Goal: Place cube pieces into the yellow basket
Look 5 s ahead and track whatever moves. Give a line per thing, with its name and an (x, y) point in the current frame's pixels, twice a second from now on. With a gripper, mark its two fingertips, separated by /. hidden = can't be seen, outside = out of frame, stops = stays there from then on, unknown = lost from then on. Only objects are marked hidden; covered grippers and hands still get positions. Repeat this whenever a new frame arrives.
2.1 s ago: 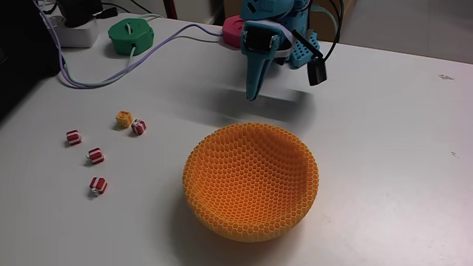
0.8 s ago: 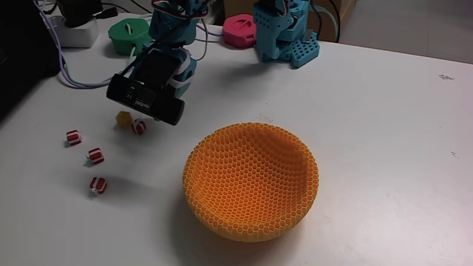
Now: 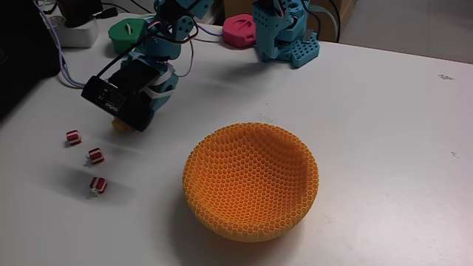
red and white cube: hidden (136, 134) (140, 138) hidden hidden hidden (220, 161) (243, 177) (251, 190) stops
yellow cube: (121, 124) hidden hidden hidden hidden hidden (131, 110) (131, 110) (131, 110) hidden hidden
teal gripper: (139, 129)/(118, 116) (143, 134)/(122, 126) (150, 141)/(135, 137) (148, 140)/(133, 136) (146, 139)/(131, 135) (160, 142)/(145, 138) (221, 153)/(194, 150) (198, 134)/(148, 125) (147, 116)/(116, 104) (140, 114)/(118, 104) (133, 113)/(123, 106)

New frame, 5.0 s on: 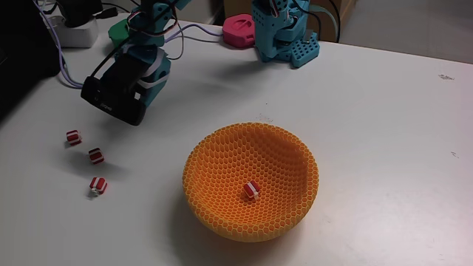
red and white cube: (251, 190) (251, 190) (251, 195) (251, 201) stops
yellow cube: hidden (127, 115) (177, 143) (239, 178) (253, 184) stops
red and white cube: (98, 185) (98, 185) (98, 185) (98, 185) (98, 185) (98, 185) (99, 188) (103, 169) (133, 145) (201, 171) (236, 185)
teal gripper: (133, 113)/(123, 106) (138, 116)/(119, 111) (144, 123)/(110, 113) (150, 131)/(100, 115) (126, 155)/(81, 135) (124, 181)/(84, 164) (117, 193)/(91, 179) (112, 168)/(96, 162) (153, 138)/(123, 132) (244, 150)/(191, 144) (212, 145)/(156, 132)

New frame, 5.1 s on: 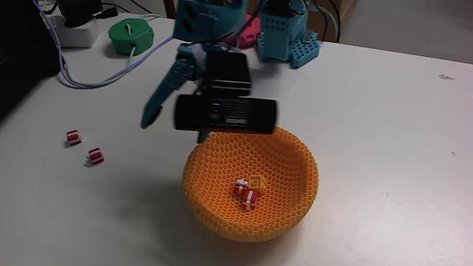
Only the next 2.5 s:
red and white cube: (95, 156) (95, 156) (95, 156) (95, 156) (98, 153) (108, 146)
teal gripper: (200, 143)/(143, 128) (152, 150)/(112, 128) (116, 153)/(91, 127) (105, 157)/(83, 131) (105, 162)/(85, 140) (113, 154)/(99, 142)

